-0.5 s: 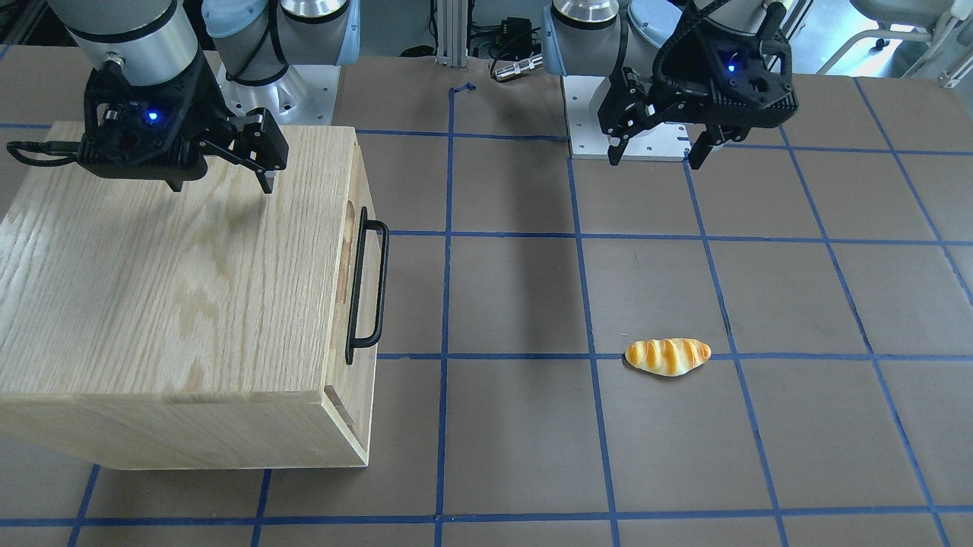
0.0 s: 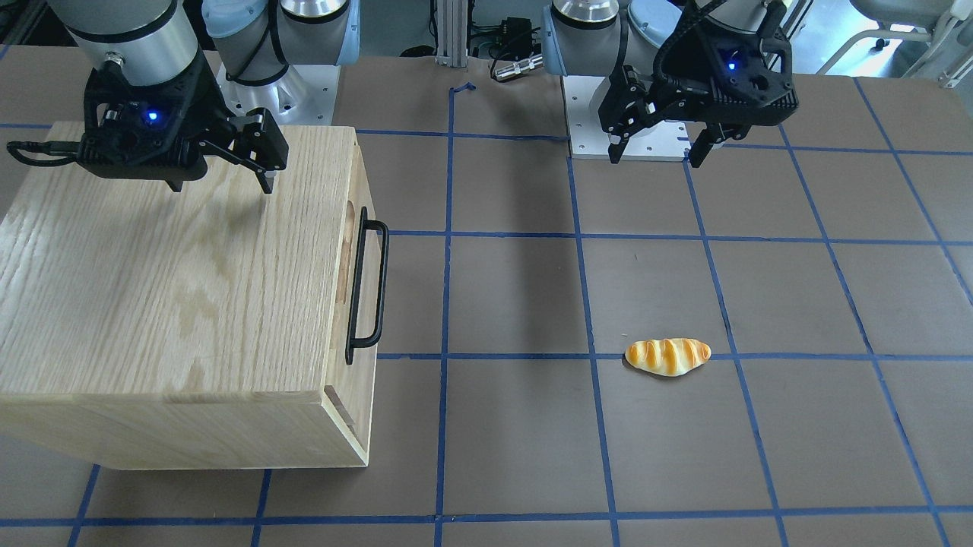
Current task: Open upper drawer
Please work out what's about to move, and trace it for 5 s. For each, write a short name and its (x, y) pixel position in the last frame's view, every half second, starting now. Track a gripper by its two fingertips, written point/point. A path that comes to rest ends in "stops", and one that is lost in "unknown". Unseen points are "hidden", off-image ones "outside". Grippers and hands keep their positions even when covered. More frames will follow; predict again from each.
robot's left gripper: (689, 163)/(616, 160) (687, 169)/(615, 167) (679, 198)/(608, 199) (596, 244)/(526, 244) (505, 272)/(435, 267) (467, 288)/(397, 279) (459, 293)/(389, 283) (458, 297)/(387, 287) (458, 299)/(388, 290) (457, 300)/(387, 290) (450, 306)/(380, 294)

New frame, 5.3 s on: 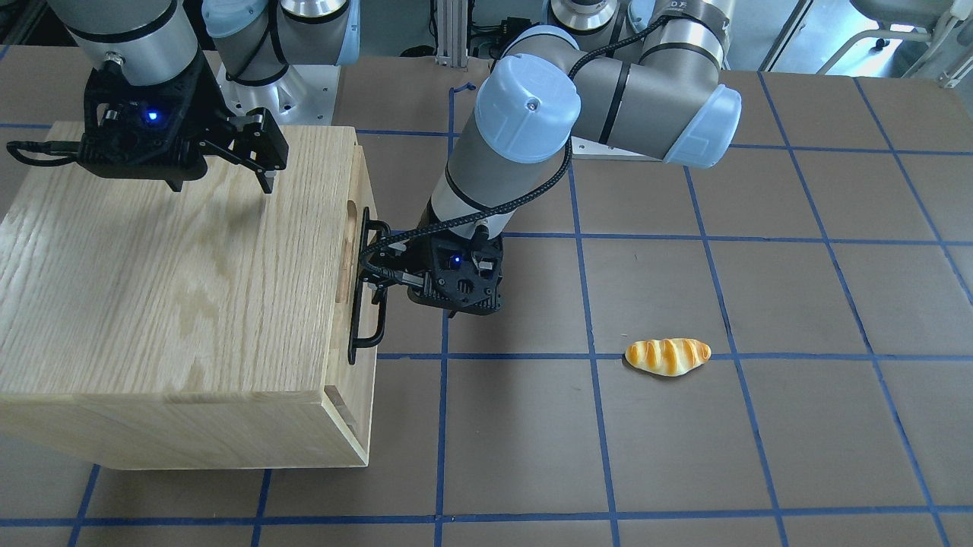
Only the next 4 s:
wooden upper drawer with black handle: (222, 289) (266, 289) (317, 289) (365, 289) (397, 289) (430, 289) stops
robot's left gripper: (447, 312)/(379, 301) (467, 322)/(399, 309) (538, 338)/(472, 330) (599, 338)/(535, 335) (653, 329)/(591, 329) (675, 277)/(609, 277) (711, 188)/(640, 189) (751, 218)/(676, 227) (743, 228)/(669, 237)

